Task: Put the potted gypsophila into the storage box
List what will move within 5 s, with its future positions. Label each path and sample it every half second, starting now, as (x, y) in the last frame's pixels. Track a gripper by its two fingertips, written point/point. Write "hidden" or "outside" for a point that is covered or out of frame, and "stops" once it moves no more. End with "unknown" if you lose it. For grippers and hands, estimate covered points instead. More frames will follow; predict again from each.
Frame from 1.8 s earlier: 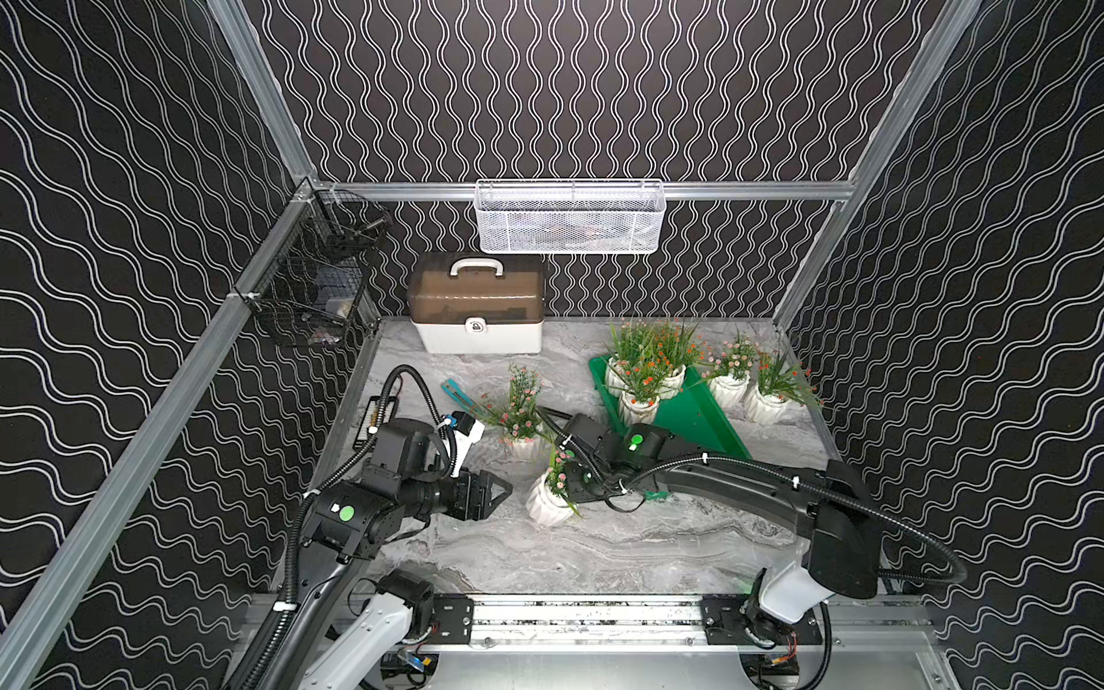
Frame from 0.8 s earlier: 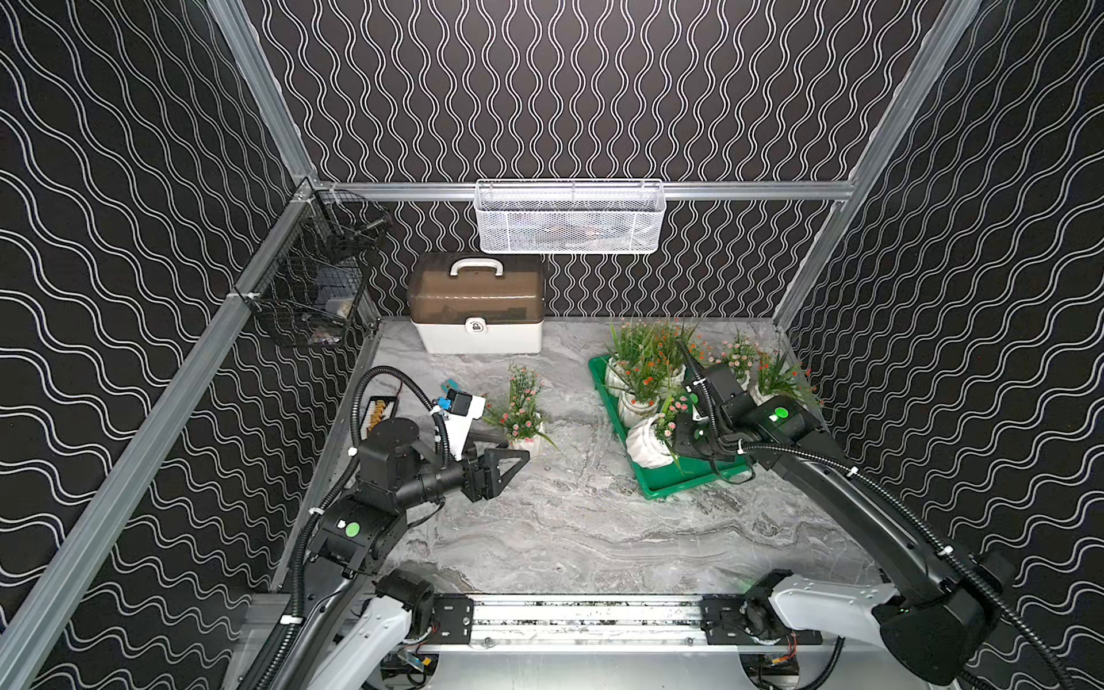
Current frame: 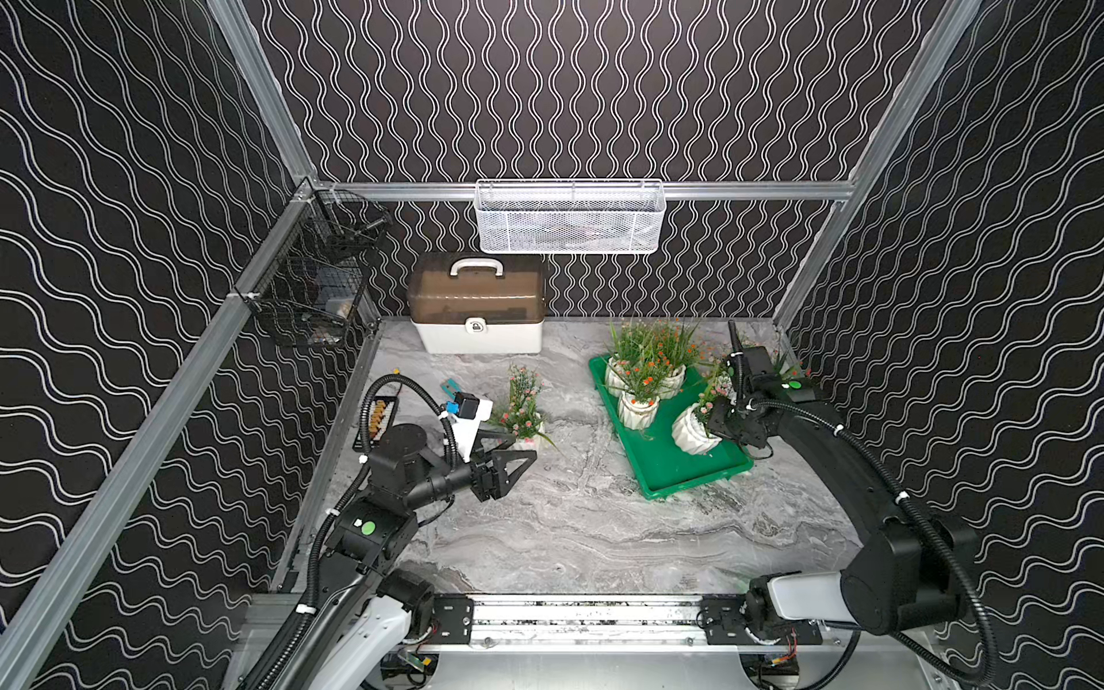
potted gypsophila in white pot: (704, 416) (698, 407) (690, 400) (683, 395) stops
robot's right gripper: (720, 430)/(724, 432) (713, 419)/(718, 420) (703, 408)/(708, 410) (698, 402)/(702, 404) (694, 399)/(698, 401) (703, 397)/(714, 404) (716, 407)/(730, 413) (720, 393)/(732, 397) (721, 384)/(733, 388) (716, 379)/(728, 380) (714, 373)/(725, 374)

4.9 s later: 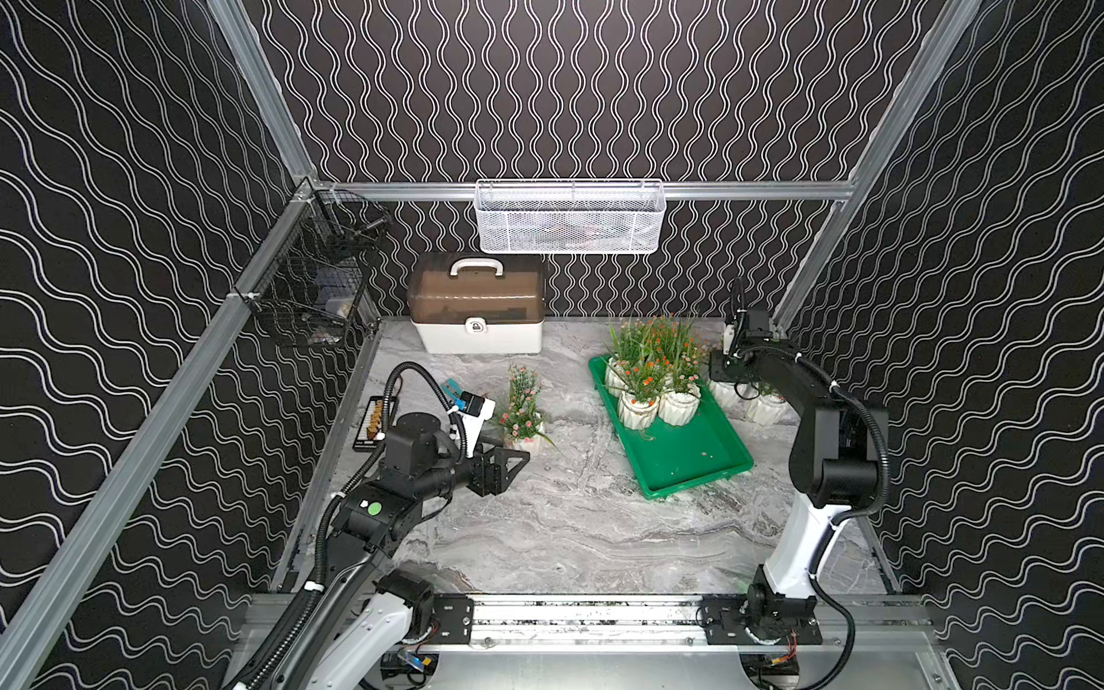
potted gypsophila with pale flowers: (731, 374) (731, 374) (731, 372) (731, 369) (735, 356) (740, 336) (725, 346) (713, 370) (697, 402) (681, 422) (667, 431)
robot's right gripper: (715, 372)/(726, 372) (713, 378)/(719, 379) (711, 377)/(714, 377) (715, 372)/(718, 372) (725, 352)/(729, 353) (729, 334)/(733, 335) (705, 349)/(709, 348) (704, 374)/(708, 374) (686, 412)/(690, 412) (667, 434)/(671, 434) (654, 440)/(657, 439)

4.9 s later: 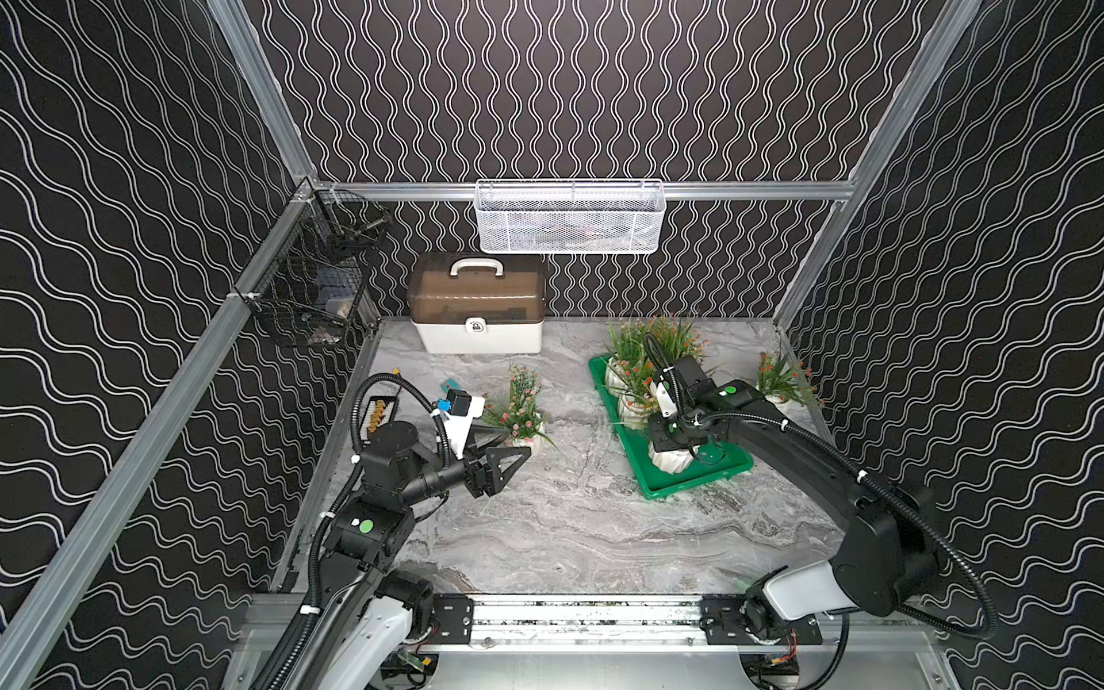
robot's left gripper: (509, 432)/(530, 451) (509, 432)/(530, 450) (507, 431)/(527, 449) (504, 431)/(526, 448) (503, 431)/(525, 448) (502, 433)/(524, 448) (502, 433)/(524, 448) (501, 432)/(523, 448) (501, 432)/(523, 448) (496, 430)/(520, 443) (486, 431)/(512, 440)
robot's right gripper: (655, 440)/(659, 440) (648, 440)/(651, 439) (643, 436)/(646, 435) (637, 433)/(640, 433) (634, 430)/(638, 429) (633, 426)/(642, 426) (638, 440)/(648, 439) (625, 440)/(633, 439) (634, 425)/(647, 424) (640, 436)/(654, 436) (575, 429)/(587, 430)

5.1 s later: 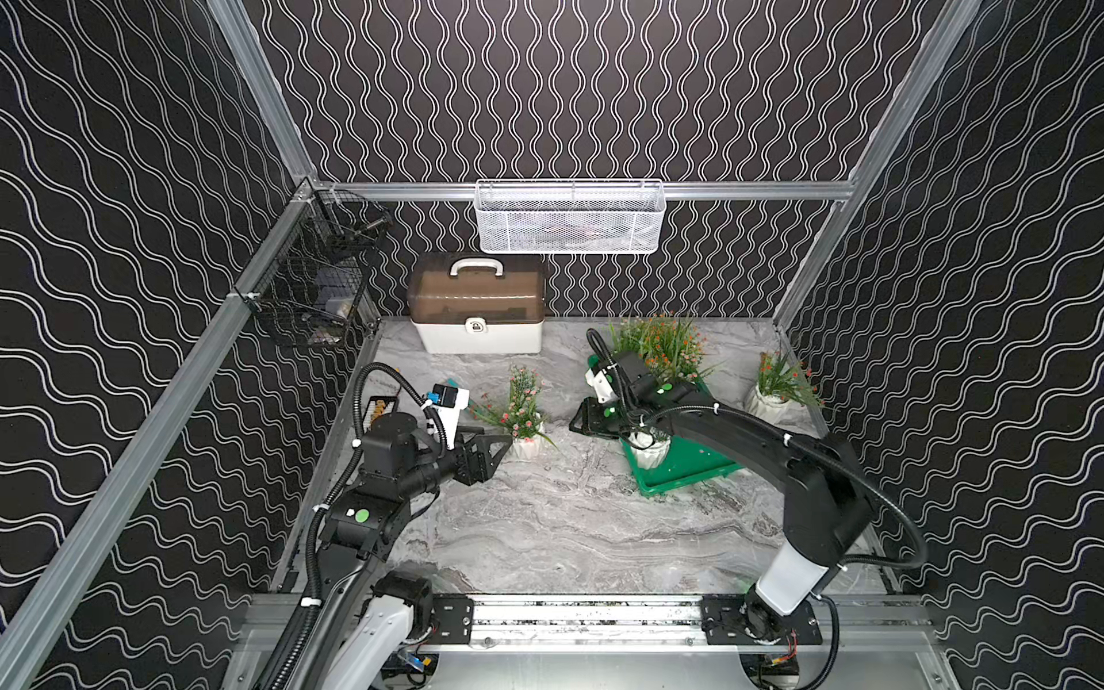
potted gypsophila with pink flowers: (521, 414) (521, 414) (521, 414) (522, 414) (530, 407) (577, 398) (677, 393) (731, 411) (721, 412) (712, 412) (707, 414)
robot's left gripper: (484, 431)/(511, 439) (465, 434)/(495, 437) (461, 435)/(490, 436) (461, 436)/(488, 437) (482, 437)/(498, 437) (522, 430)/(532, 432) (583, 446)/(593, 453) (624, 456)/(637, 467) stops
robot's right gripper: (570, 427)/(582, 429) (543, 423)/(555, 425) (535, 425)/(544, 426) (535, 424)/(542, 424) (544, 426)/(547, 426) (582, 400)/(585, 400) (696, 402)/(699, 402) (757, 427)/(761, 428) (743, 427)/(746, 429) (734, 427)/(737, 428) (727, 428)/(729, 429)

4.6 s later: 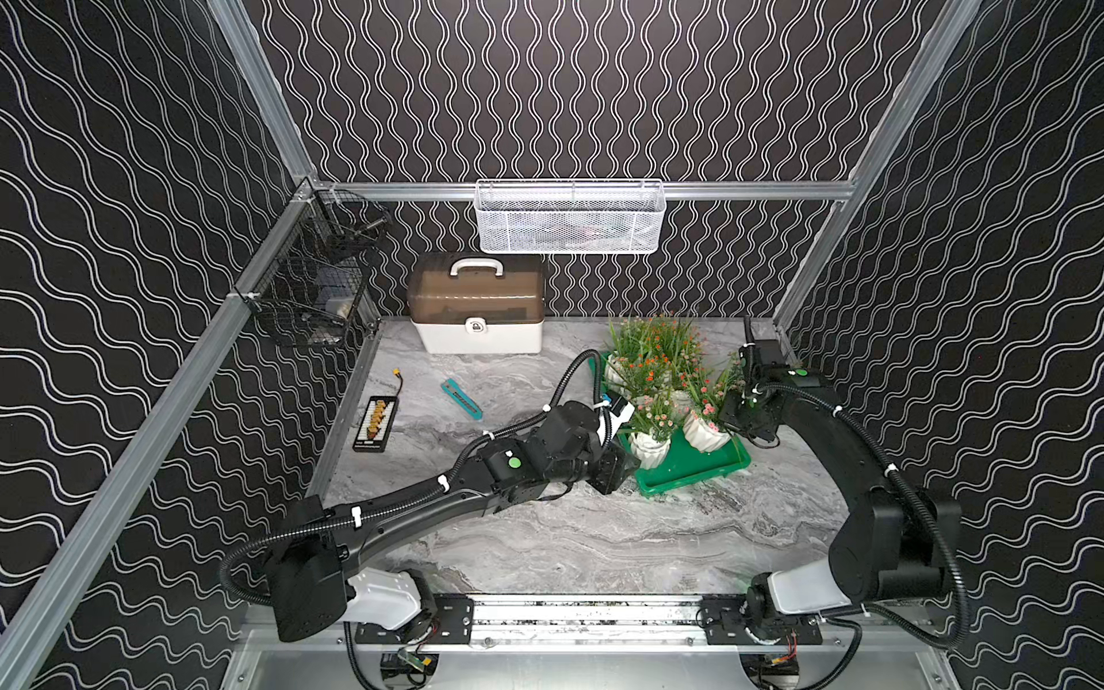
potted gypsophila with pink flowers: (711, 412) (706, 414) (700, 416) (699, 416) (696, 416) (694, 417) stops
robot's left gripper: (624, 453)/(640, 464) (625, 454)/(641, 465) (625, 454)/(641, 465) (627, 455)/(643, 466) (627, 456)/(644, 467) (628, 454)/(645, 465) (626, 454)/(644, 466) (621, 452)/(640, 465) (598, 457)/(617, 474) (585, 458)/(610, 483) (586, 467)/(610, 493)
robot's right gripper: (732, 427)/(735, 428) (725, 428)/(728, 429) (720, 430)/(722, 431) (717, 432)/(720, 433) (714, 430)/(717, 431) (709, 430)/(712, 431) (705, 427)/(710, 430) (707, 419)/(714, 423) (738, 409)/(754, 417) (753, 392)/(770, 401) (750, 388)/(766, 393)

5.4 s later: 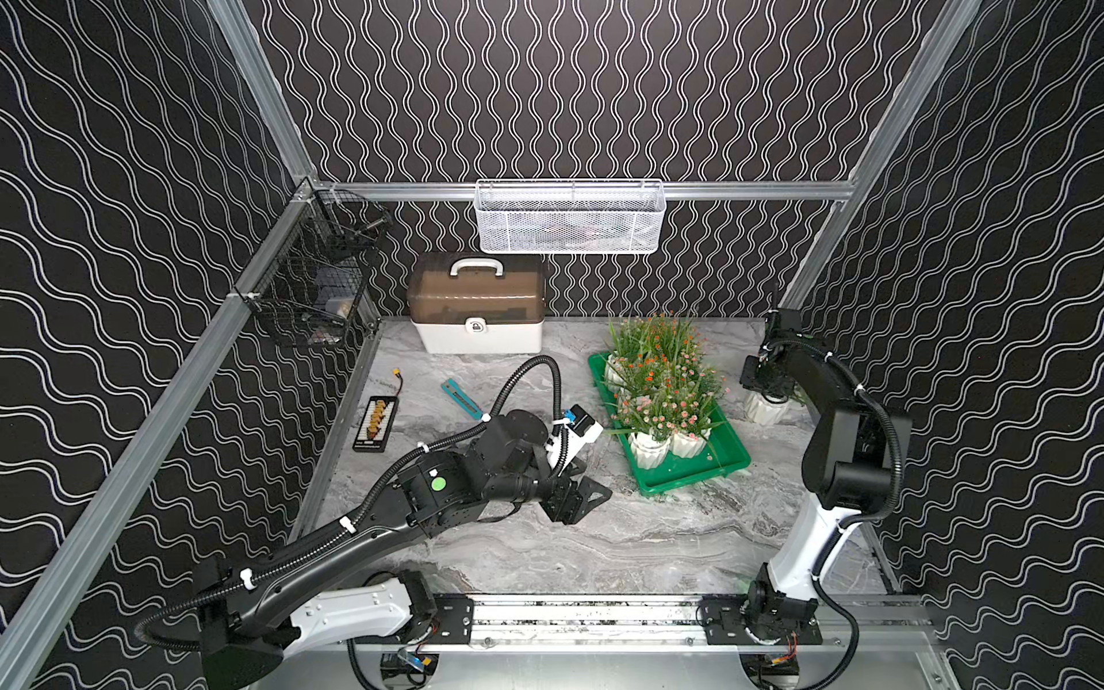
potted gypsophila with orange flowers: (773, 390) (773, 390) (773, 390) (773, 390) (773, 390) (771, 391) (772, 389) (773, 388) (771, 395) (754, 423) (737, 443)
robot's left gripper: (587, 468)/(610, 495) (583, 467)/(607, 493) (580, 468)/(604, 495) (565, 455)/(587, 488) (567, 451)/(589, 485) (566, 449)/(588, 482) stops
robot's right gripper: (750, 386)/(765, 390) (749, 389)/(761, 392) (749, 392)/(757, 394) (748, 392)/(756, 394) (748, 392)/(754, 393) (747, 391)/(753, 392) (748, 389)/(753, 391) (750, 385)/(755, 387) (750, 395)/(755, 397) (733, 421)/(738, 422) (710, 441)/(715, 442)

